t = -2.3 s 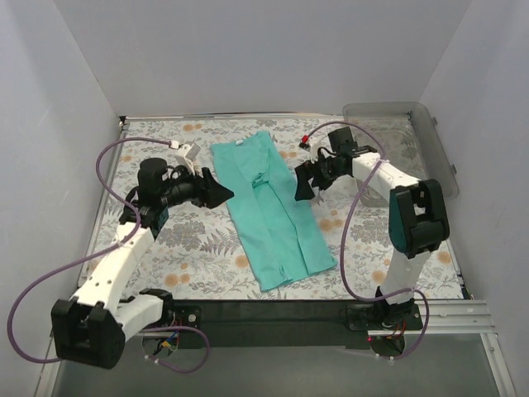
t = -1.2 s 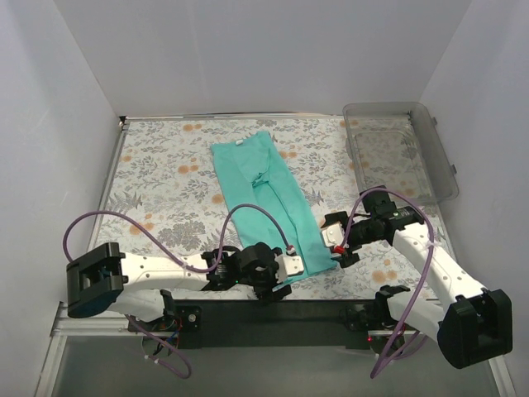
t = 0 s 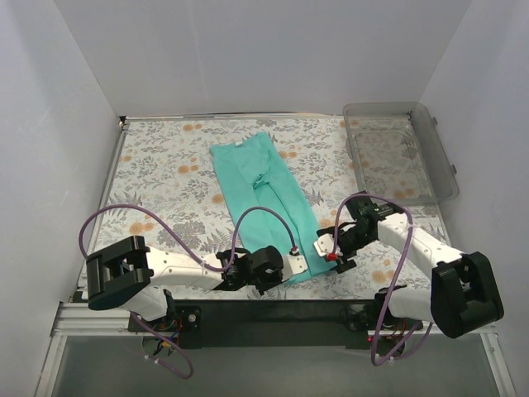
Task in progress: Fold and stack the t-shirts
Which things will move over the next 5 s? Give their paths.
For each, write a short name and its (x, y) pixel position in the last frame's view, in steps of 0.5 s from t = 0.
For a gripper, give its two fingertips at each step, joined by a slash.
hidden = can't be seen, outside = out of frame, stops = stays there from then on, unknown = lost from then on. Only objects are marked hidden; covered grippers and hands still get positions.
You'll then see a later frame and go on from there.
teal t-shirt: (269, 210) (269, 210) (269, 210) (269, 211) (267, 210) (264, 202) (263, 198) (261, 194) (260, 189) (258, 185) (258, 183)
robot's left gripper: (276, 278)/(277, 282) (275, 278)/(276, 282) (273, 280)/(274, 283) (276, 279)/(277, 283) (275, 279)/(276, 282) (268, 250)/(269, 253) (259, 217)/(260, 220) (249, 205)/(251, 208) (243, 200)/(245, 202) (238, 193)/(240, 195) (233, 190)/(235, 192)
robot's right gripper: (329, 268)/(318, 248) (332, 280)/(322, 265) (323, 272)/(318, 263) (321, 266)/(320, 264) (313, 254)/(313, 253) (309, 229)/(308, 228) (296, 204)/(295, 202) (286, 190)/(286, 188) (280, 185)/(279, 184) (276, 180)/(275, 179) (274, 178)/(274, 176)

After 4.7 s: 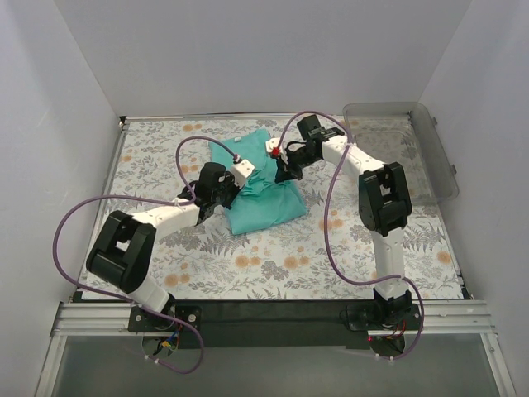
robot's left gripper: (234, 191)/(237, 193) (232, 189)/(235, 191) (230, 182)/(233, 184) (231, 179)/(233, 181) (229, 179)/(232, 181) (217, 159)/(234, 166) (219, 209)/(236, 208) (219, 225)/(234, 221) (224, 222)/(236, 218) stops
robot's right gripper: (275, 181)/(275, 180) (273, 178)/(273, 177) (273, 175)/(273, 174) (273, 173)/(273, 171) (271, 167)/(274, 160) (279, 161)/(284, 154) (290, 200)/(295, 193) (294, 203)/(299, 198) stops

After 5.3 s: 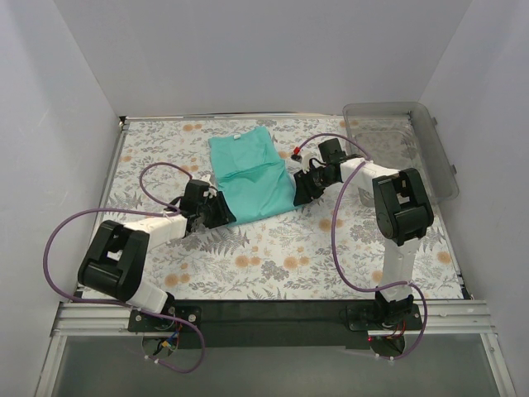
teal t-shirt: (254, 177) (255, 178) (255, 183) (252, 191) (254, 198) (254, 198) (254, 198) (253, 197) (252, 196) (249, 193) (248, 193)
robot's left gripper: (228, 221)/(236, 218) (232, 218)/(235, 217) (233, 227)/(235, 226) (233, 233)/(235, 232) (224, 246)/(234, 241) (232, 218)/(241, 214) (257, 203)/(262, 200) (274, 198)/(280, 195) (262, 195)/(268, 191) (259, 191)/(267, 187) (231, 168)/(246, 174)
robot's right gripper: (294, 203)/(299, 199) (297, 202)/(297, 201) (303, 209)/(304, 208) (303, 211)/(304, 211) (307, 214)/(311, 211) (292, 201)/(293, 200) (292, 212)/(293, 211) (293, 211)/(294, 211) (298, 207)/(299, 207) (300, 206)/(301, 205) (306, 206)/(307, 187)

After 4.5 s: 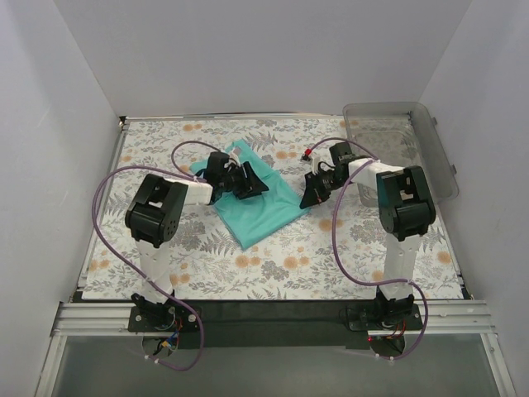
teal t-shirt: (249, 194) (248, 193) (248, 192) (248, 192) (248, 192) (248, 193) (247, 193) (259, 198) (271, 211) (268, 205) (268, 196)
robot's left gripper: (260, 192)/(268, 187) (232, 163)/(247, 169) (249, 228)/(260, 245) (241, 241)/(250, 254) (241, 241)/(250, 252) (245, 242)/(250, 247) (246, 243)/(249, 247) (248, 246)/(250, 249) (258, 254)/(259, 257) (254, 243)/(255, 247) (242, 210)/(244, 213)
robot's right gripper: (300, 206)/(301, 205) (304, 202)/(306, 185) (311, 217)/(303, 197) (312, 216)/(305, 197) (311, 216)/(304, 197) (309, 216)/(302, 200) (303, 212)/(300, 205) (309, 220)/(309, 218) (321, 237)/(321, 236) (310, 198)/(310, 196) (302, 177)/(302, 175)

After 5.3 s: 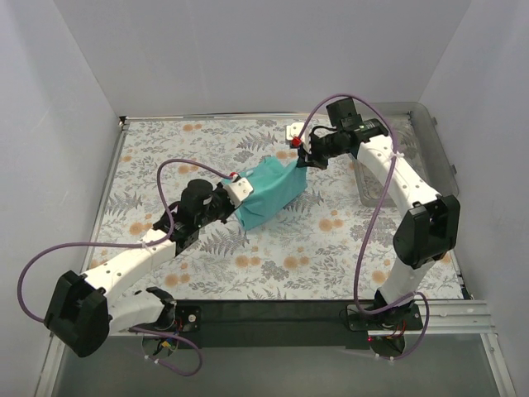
teal t-shirt: (268, 191) (266, 189) (264, 186) (262, 181) (262, 179) (262, 176) (262, 176) stops
robot's left gripper: (238, 197)/(240, 200) (229, 189)/(231, 191) (224, 184)/(226, 187) (220, 176)/(223, 178) (217, 173)/(219, 175) (219, 168)/(221, 169) (214, 160)/(230, 169) (207, 137)/(232, 145) (233, 158)/(250, 162) (247, 177)/(259, 173) (232, 167)/(242, 158)
robot's right gripper: (297, 166)/(297, 164) (288, 159)/(288, 157) (283, 155)/(283, 153) (279, 146)/(279, 145) (279, 147)/(280, 146) (282, 146)/(283, 145) (282, 150)/(287, 147) (282, 142)/(291, 136) (274, 163)/(275, 162) (279, 178)/(280, 177) (283, 183)/(284, 182)

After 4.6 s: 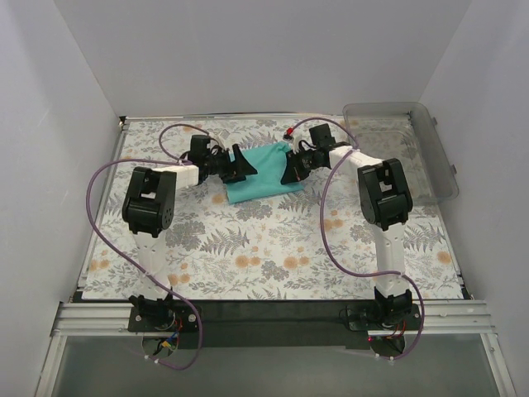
robot's left gripper: (245, 177)/(256, 171) (232, 165)/(241, 156) (220, 152)/(231, 142) (223, 146)/(233, 139) (236, 168)/(245, 162) (242, 183)/(250, 176) (241, 184)/(250, 177) (241, 170)/(252, 164) (232, 151)/(245, 144) (226, 154)/(239, 147) (223, 150)/(235, 143)
robot's right gripper: (281, 182)/(282, 181) (284, 183)/(285, 183) (284, 184)/(285, 183) (284, 181)/(285, 180) (273, 143)/(275, 142) (283, 142)/(283, 142) (294, 143)/(295, 143) (297, 136)/(299, 136) (302, 146)/(307, 142) (300, 181)/(308, 176) (293, 185)/(301, 181)

